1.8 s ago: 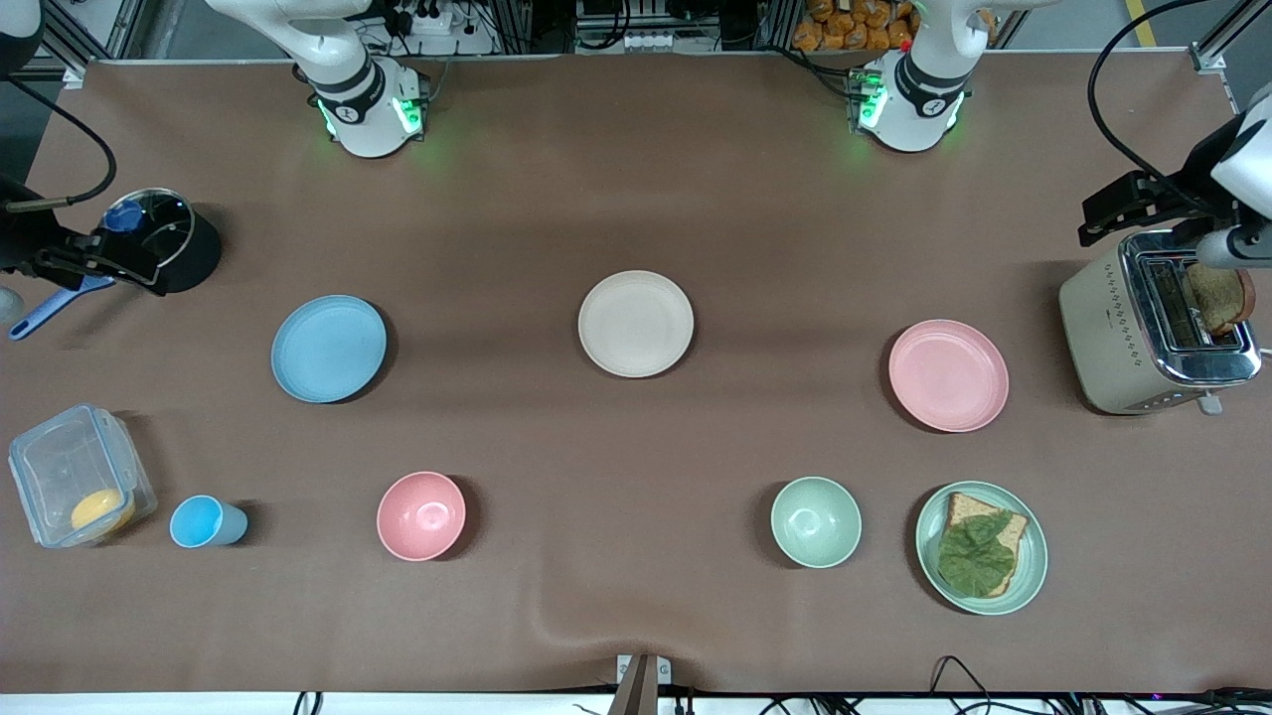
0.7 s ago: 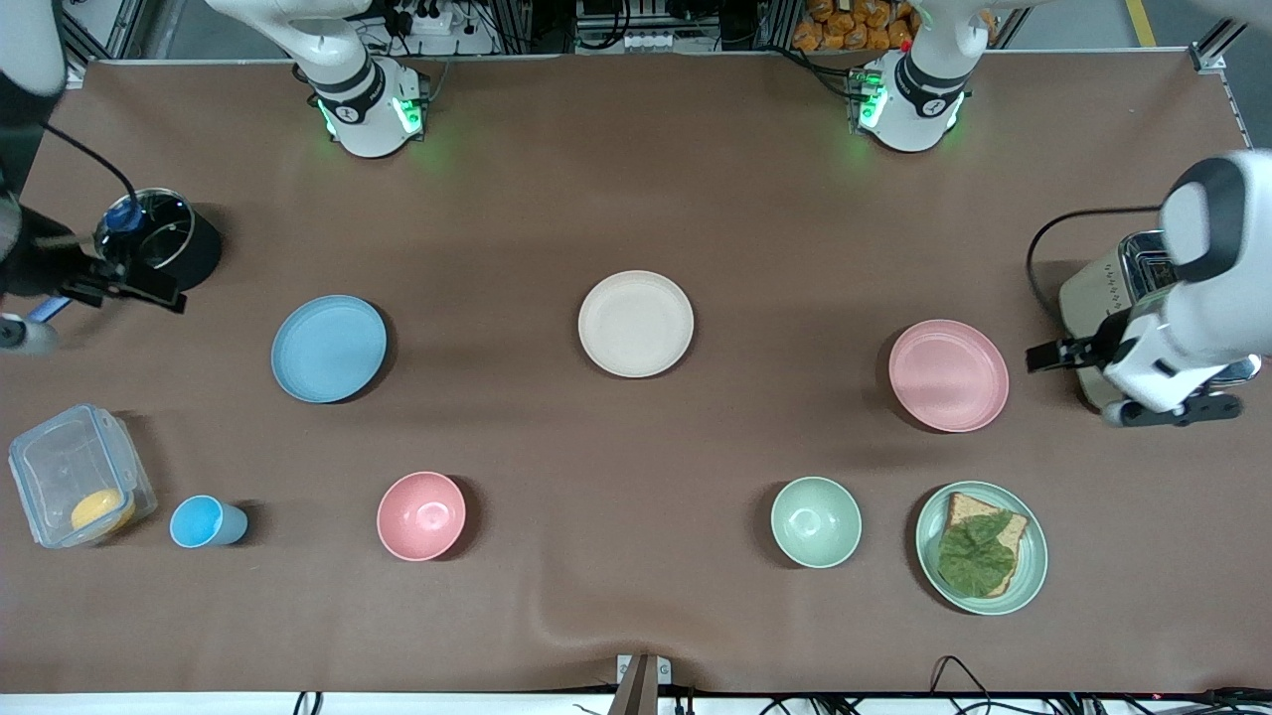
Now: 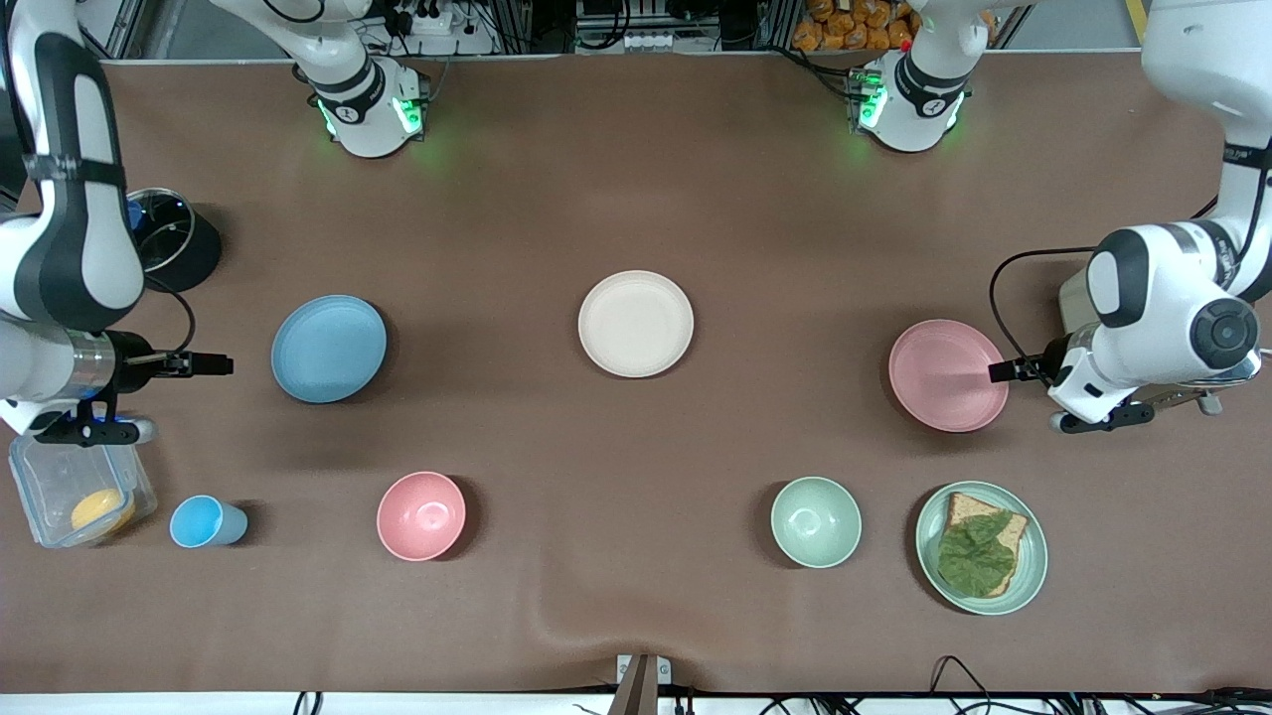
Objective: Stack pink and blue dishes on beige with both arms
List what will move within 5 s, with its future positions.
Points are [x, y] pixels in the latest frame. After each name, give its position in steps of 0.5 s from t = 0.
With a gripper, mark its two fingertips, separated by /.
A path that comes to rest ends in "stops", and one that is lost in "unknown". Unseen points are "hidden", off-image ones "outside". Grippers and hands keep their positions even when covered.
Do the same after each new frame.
pink plate: [948, 375] [948, 375] [948, 375] [947, 375] [920, 374] [853, 346] [738, 312] [648, 316] [641, 320] stops
blue plate: [328, 348] [328, 348] [328, 348] [328, 348] [335, 352] [333, 352] [322, 350] [336, 353] [371, 352] [411, 350] [448, 341]
robot's left gripper: [994, 376]/[1047, 367] [989, 383]/[1039, 373] [983, 385]/[1028, 376] [985, 384]/[1017, 377] [990, 381]/[995, 380] [938, 335]/[940, 335] [799, 311]/[802, 312] [705, 314]/[707, 314] [687, 316]/[689, 316] stops
robot's right gripper: [170, 366]/[228, 366] [200, 375]/[248, 370] [225, 375]/[268, 367] [255, 378]/[295, 368] [279, 371]/[294, 366] [284, 366]/[285, 366] [267, 368]/[268, 367] [281, 367]/[283, 366] [304, 365]/[306, 364] [351, 357]/[352, 357] [389, 348]/[390, 347]

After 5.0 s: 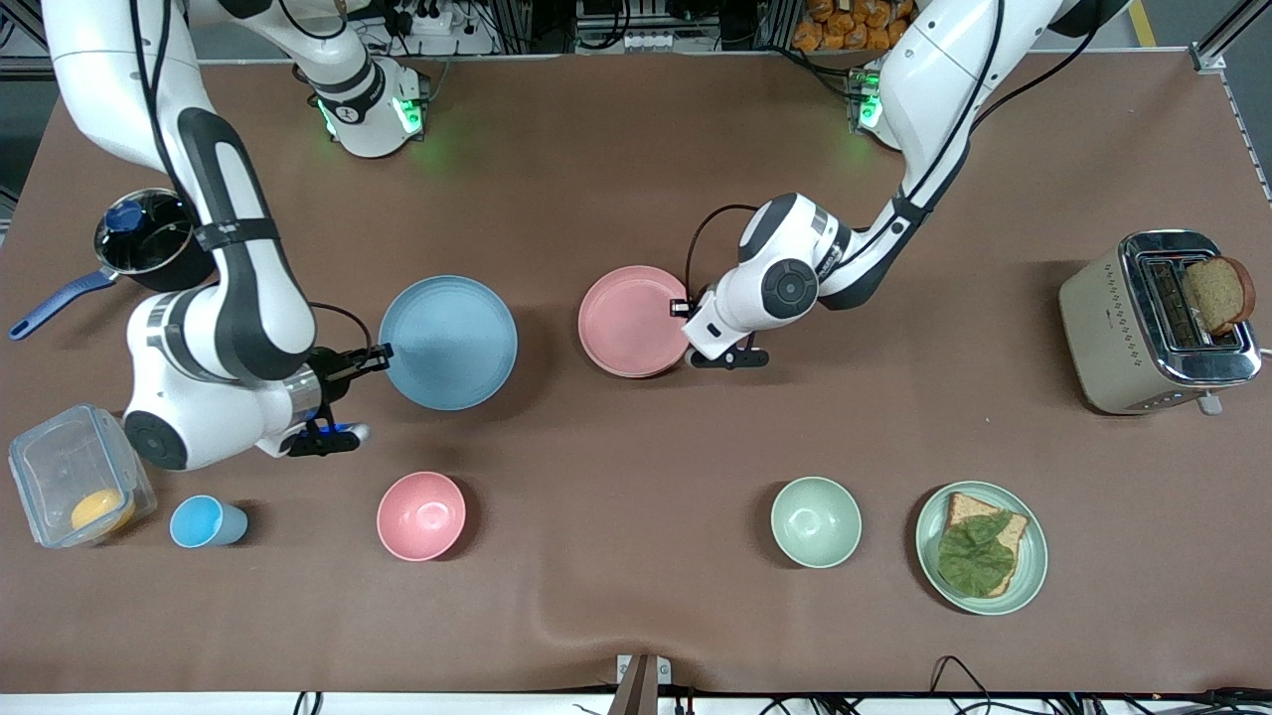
blue plate: [447, 342] [469, 333] [523, 317] [578, 302] [619, 309] [632, 313] stops
robot's left gripper: [688, 313]/[690, 313] [684, 314]/[693, 314] [734, 325]/[785, 323] [901, 327]/[970, 313] [957, 305]/[1033, 289] [996, 287]/[1077, 273] [1048, 278]/[1132, 273] [1031, 272]/[1116, 270] [1036, 251]/[1122, 249] [1052, 246]/[1140, 243] [1057, 243]/[1145, 239]
robot's right gripper: [388, 348]/[389, 348] [405, 340]/[407, 339] [441, 327]/[443, 327] [521, 308]/[523, 308] [566, 322]/[567, 322] [576, 326]/[578, 325] [577, 327]/[589, 324] [535, 353]/[580, 341] [373, 378]/[424, 373] [231, 396]/[296, 395] [110, 372]/[183, 377]

